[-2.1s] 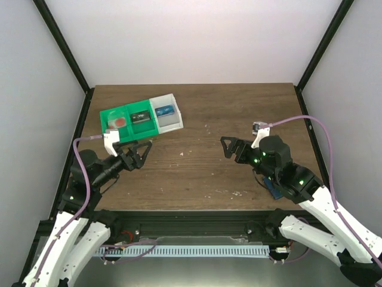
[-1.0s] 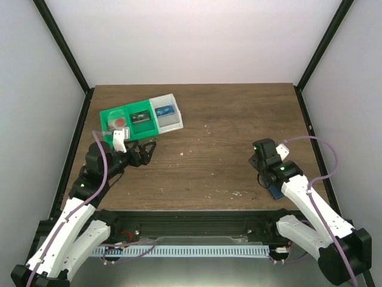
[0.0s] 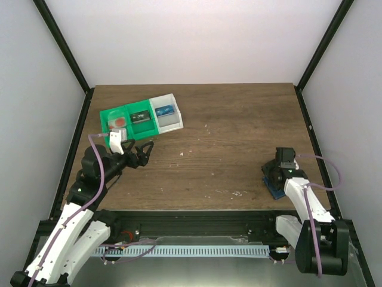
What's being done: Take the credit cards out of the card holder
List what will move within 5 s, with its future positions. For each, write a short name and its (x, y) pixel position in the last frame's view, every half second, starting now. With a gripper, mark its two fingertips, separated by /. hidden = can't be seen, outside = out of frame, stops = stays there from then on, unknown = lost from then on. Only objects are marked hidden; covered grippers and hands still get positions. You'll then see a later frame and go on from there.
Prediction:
dark blue card holder: (276, 187) (276, 187) (276, 186) (268, 181) (241, 168) (228, 171) (218, 174) (211, 174) stops
robot's left gripper: (135, 139)/(153, 142) (135, 139)/(154, 142) (136, 139)/(154, 142) (136, 139)/(154, 143) (137, 140)/(155, 144) (139, 141)/(156, 144) (157, 149)/(166, 151) (164, 160)/(170, 160) (166, 160)/(172, 159) (165, 164)/(170, 163) (164, 167)/(170, 165)
robot's right gripper: (273, 168)/(277, 173) (254, 166)/(258, 173) (287, 163)/(293, 181) (279, 161)/(288, 180) (246, 149)/(257, 159) (219, 158)/(230, 164) (227, 167)/(239, 173) (210, 179)/(218, 181) (211, 169)/(219, 170) (213, 169)/(219, 168) (210, 163)/(216, 162)

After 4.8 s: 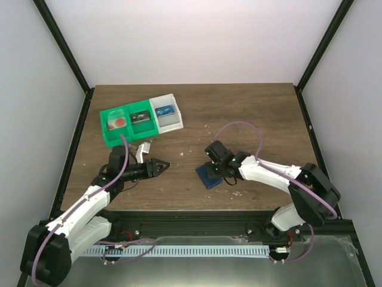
dark blue card holder: (209, 175) (209, 175) (209, 176) (208, 178) (208, 178) (203, 178) (190, 178) (180, 177) stops
robot's left gripper: (164, 166)/(170, 164) (164, 169)/(170, 167) (164, 169)/(170, 167) (164, 169)/(170, 167) (163, 168)/(170, 167) (162, 168)/(168, 167) (167, 174)/(173, 171) (175, 177)/(179, 175) stops
robot's right gripper: (212, 165)/(217, 164) (212, 166)/(217, 165) (212, 165)/(214, 164) (210, 168)/(214, 167) (211, 169)/(214, 168) (210, 168)/(210, 168) (196, 167)/(196, 167) (186, 165)/(186, 165) (190, 164)/(190, 164) (198, 166)/(201, 166) (197, 171)/(201, 171)

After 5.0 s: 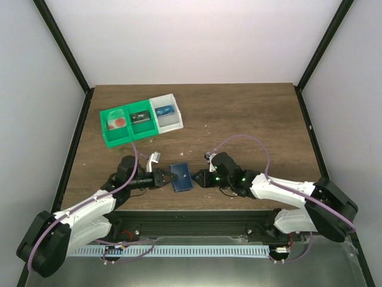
dark blue card holder: (181, 178) (182, 177) (187, 181) (183, 178) (184, 181) (190, 181) (194, 182) (196, 182) (192, 182) (194, 182) (197, 184)
robot's left gripper: (178, 176)/(178, 176) (178, 175)/(179, 175) (174, 177)/(181, 173) (173, 176)/(181, 172) (172, 176)/(180, 173) (172, 179)/(179, 177) (176, 181)/(182, 178) (182, 180)/(184, 179) (183, 178)/(186, 176) (177, 176)/(184, 174) (181, 179)/(186, 177)
robot's right gripper: (196, 171)/(201, 171) (196, 171)/(196, 171) (202, 172)/(202, 172) (197, 173)/(197, 173) (208, 173)/(208, 173) (216, 176)/(216, 176) (218, 180)/(218, 180) (217, 180)/(217, 180) (215, 178)/(215, 178) (219, 180)/(219, 180) (218, 180)/(218, 180)

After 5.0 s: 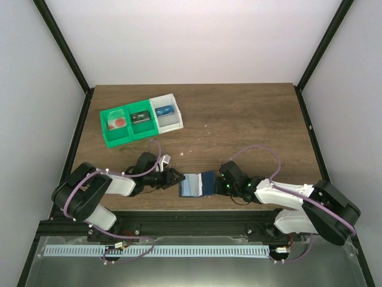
robot's left gripper: (181, 180)/(186, 177) (186, 179)/(188, 177) (185, 179)/(185, 179) (183, 178)/(183, 178) (185, 182)/(185, 182) (184, 183)/(184, 183) (184, 183)/(184, 183) stops
robot's right gripper: (218, 180)/(218, 180) (218, 180)/(218, 180) (214, 181)/(220, 182) (204, 166)/(215, 169) (193, 177)/(204, 178) (188, 182)/(201, 182) (187, 183)/(200, 183) (196, 181)/(209, 182) (193, 176)/(203, 176) (186, 183)/(197, 182) (183, 185)/(192, 185)

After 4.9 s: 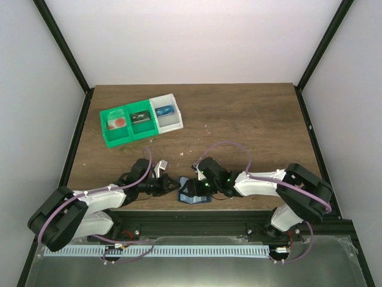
robot's right gripper: (183, 185)/(193, 185) (183, 186)/(193, 186) (189, 185)/(196, 185) (186, 188)/(197, 188) (184, 187)/(195, 188) (186, 188)/(193, 188) (187, 188)/(193, 188) (189, 188)/(195, 188) (204, 182)/(211, 183) (190, 178)/(201, 180) (183, 184)/(195, 185)

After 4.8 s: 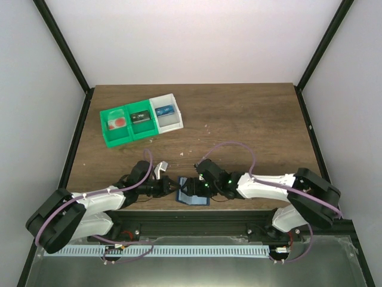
dark blue card holder: (193, 191) (193, 191) (193, 190) (193, 190) (193, 189) (192, 189) (193, 188) (193, 187) (193, 185) (193, 182) (193, 182)
robot's left gripper: (182, 186)/(182, 186) (181, 186)/(181, 186) (181, 186)/(181, 186) (181, 186)/(181, 185) (181, 185)/(181, 185) (180, 184)/(181, 184) (181, 184)/(181, 184) (180, 185)/(180, 185) (181, 183)/(181, 183) (182, 179)/(182, 179) (181, 178)/(181, 178)
robot's right gripper: (183, 183)/(195, 184) (183, 184)/(194, 185) (185, 183)/(196, 184) (191, 182)/(200, 183) (186, 181)/(197, 182) (182, 179)/(194, 181) (184, 174)/(195, 176) (187, 174)/(197, 176) (199, 173)/(210, 175) (192, 174)/(203, 176) (185, 178)/(196, 180)

